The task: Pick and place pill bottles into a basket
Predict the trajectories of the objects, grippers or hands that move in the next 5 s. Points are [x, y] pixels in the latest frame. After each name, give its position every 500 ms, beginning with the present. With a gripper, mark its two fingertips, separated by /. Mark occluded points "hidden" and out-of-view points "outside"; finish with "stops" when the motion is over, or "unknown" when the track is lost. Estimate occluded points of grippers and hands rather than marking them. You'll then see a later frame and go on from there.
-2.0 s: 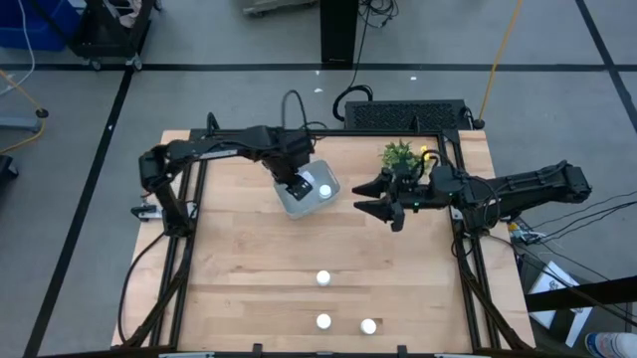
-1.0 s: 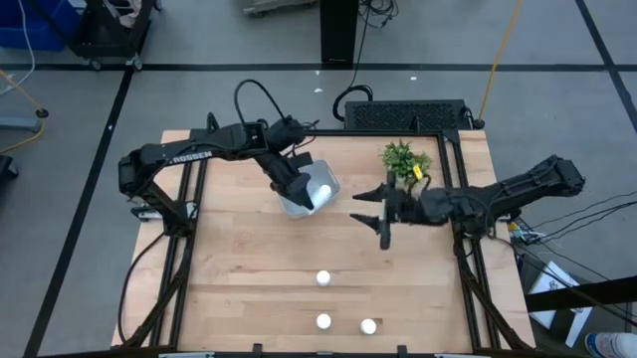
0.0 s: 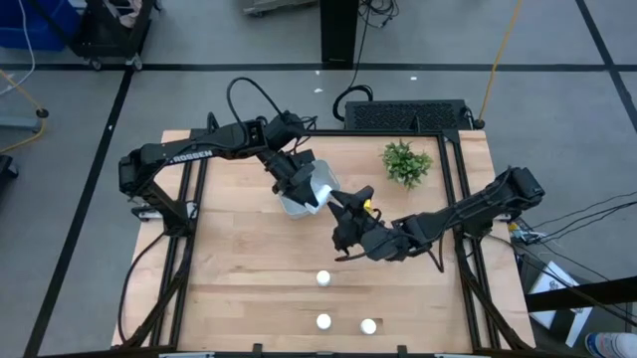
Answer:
white pill bottle: [317, 203] [317, 203] [317, 202] [316, 202] [316, 207] [318, 211] [321, 205] [325, 201] [329, 198] [325, 205] [320, 212]
robot's left gripper: [311, 207]/[316, 205] [311, 206]/[317, 205] [312, 207]/[318, 205] [311, 208]/[316, 206] [310, 211]/[316, 209] [312, 214]/[318, 211] [317, 207]/[323, 206] [319, 181]/[324, 185] [311, 160]/[317, 173] [310, 188]/[311, 204] [309, 193]/[312, 207]
robot's right gripper: [328, 203]/[331, 192] [321, 206]/[324, 196] [319, 202]/[321, 193] [317, 203]/[320, 194] [318, 205]/[322, 190] [315, 207]/[318, 195] [320, 202]/[324, 192] [330, 200]/[336, 190] [320, 201]/[328, 190] [314, 215]/[319, 205] [311, 218]/[315, 207]

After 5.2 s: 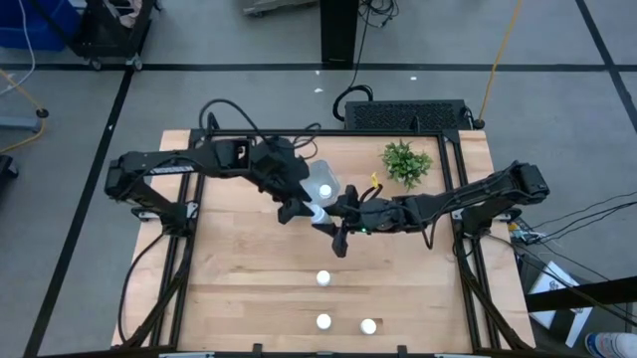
white pill bottle: [318, 215] [318, 212] [317, 213] [317, 213] [315, 208] [313, 194] [305, 157] [312, 172] [312, 174] [312, 176] hidden
robot's left gripper: [312, 203]/[314, 216] [313, 206]/[315, 219] [315, 207]/[317, 220] [316, 209]/[317, 218] [314, 204]/[316, 212] [307, 184]/[310, 192] [300, 153]/[304, 160] [307, 166]/[311, 173] [306, 170]/[308, 178] [310, 168]/[313, 175] [311, 171]/[314, 179]
robot's right gripper: [312, 221]/[315, 210] [312, 221]/[315, 210] [310, 223]/[314, 211] [311, 223]/[314, 212] [313, 223]/[319, 210] [323, 234]/[331, 220] [336, 215]/[344, 202] [351, 201]/[359, 190] stops

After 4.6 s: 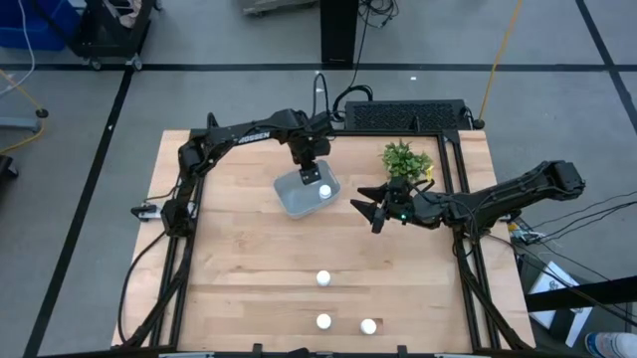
robot's left gripper: [309, 169]/[312, 177] [313, 170]/[315, 179] [316, 171]/[319, 180] [315, 171]/[319, 180] [317, 172]/[321, 183] [317, 168]/[322, 181] [310, 166]/[316, 179] [307, 175]/[312, 188] [310, 196]/[315, 208] [322, 225]/[322, 238] [282, 230]/[280, 236]
robot's right gripper: [351, 199]/[357, 189] [351, 200]/[357, 190] [351, 200]/[357, 190] [351, 201]/[357, 190] [351, 201]/[357, 191] [351, 201]/[357, 191] [351, 199]/[357, 192] [352, 189]/[354, 189] [356, 210]/[351, 209] [364, 247]/[359, 236] [347, 277]/[351, 265]

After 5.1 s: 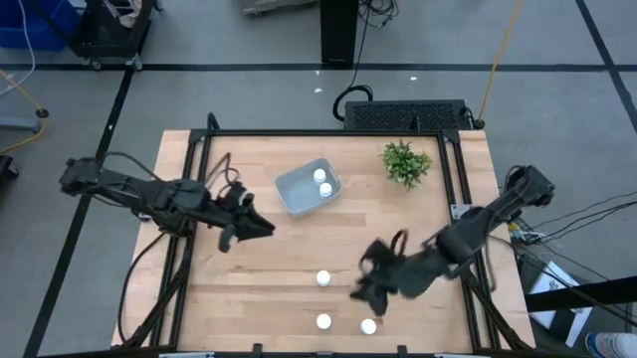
robot's right gripper: [349, 295]/[355, 284] [368, 320]/[381, 317] [341, 326]/[351, 321] [334, 317]/[343, 312] [351, 322]/[363, 317] [354, 326]/[365, 322] [354, 333]/[372, 328] [359, 331]/[382, 324] [356, 333]/[379, 326] [360, 332]/[382, 324] [361, 331]/[382, 322]

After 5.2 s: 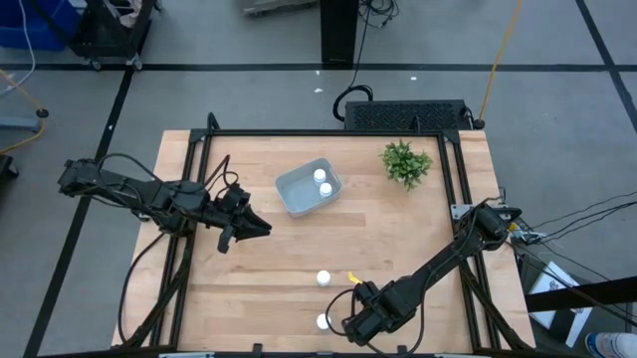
robot's left gripper: [272, 228]/[271, 233] [273, 227]/[271, 232] [273, 227]/[271, 232] [273, 227]/[271, 232] [273, 227]/[271, 232] [273, 227]/[271, 232] [273, 222]/[271, 227] [274, 219]/[273, 223] [274, 211]/[273, 215] [271, 216]/[270, 221] [271, 217]/[270, 221]
robot's right gripper: [360, 332]/[382, 323] [361, 332]/[379, 324] [359, 337]/[376, 330] [364, 335]/[375, 330] [363, 332]/[372, 328] [358, 292]/[368, 288] [335, 220]/[343, 217] [329, 178]/[336, 175] [314, 163]/[320, 160] [318, 182]/[324, 176] [320, 199]/[323, 191]

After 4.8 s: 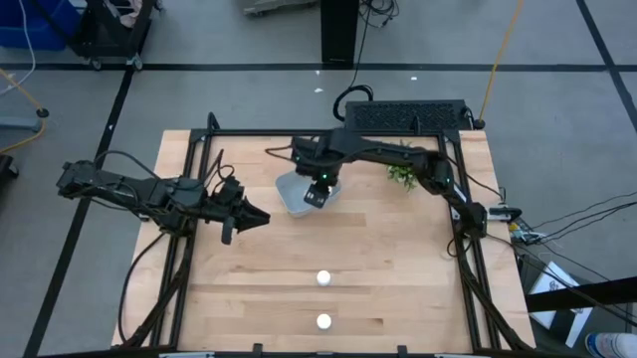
white pill bottle: hidden [308, 195] [310, 197] [308, 196] [307, 195] [307, 195] [306, 196] [308, 205] [316, 224] hidden hidden
robot's left gripper: [271, 217]/[270, 221] [271, 217]/[270, 221] [271, 215]/[270, 219] [271, 215]/[270, 220] [270, 215]/[270, 220] [268, 208]/[269, 212] [269, 206]/[271, 209] [288, 205]/[291, 207] [293, 209]/[295, 212] [292, 215]/[293, 218] [292, 215]/[293, 218]
robot's right gripper: [319, 196]/[323, 189] [319, 198]/[321, 189] [324, 200]/[326, 192] [326, 198]/[328, 190] [321, 197]/[323, 189] [320, 196]/[322, 188] [321, 200]/[322, 190] [320, 207]/[322, 197] [349, 239]/[351, 229] [375, 253]/[377, 243] [368, 256]/[371, 245]

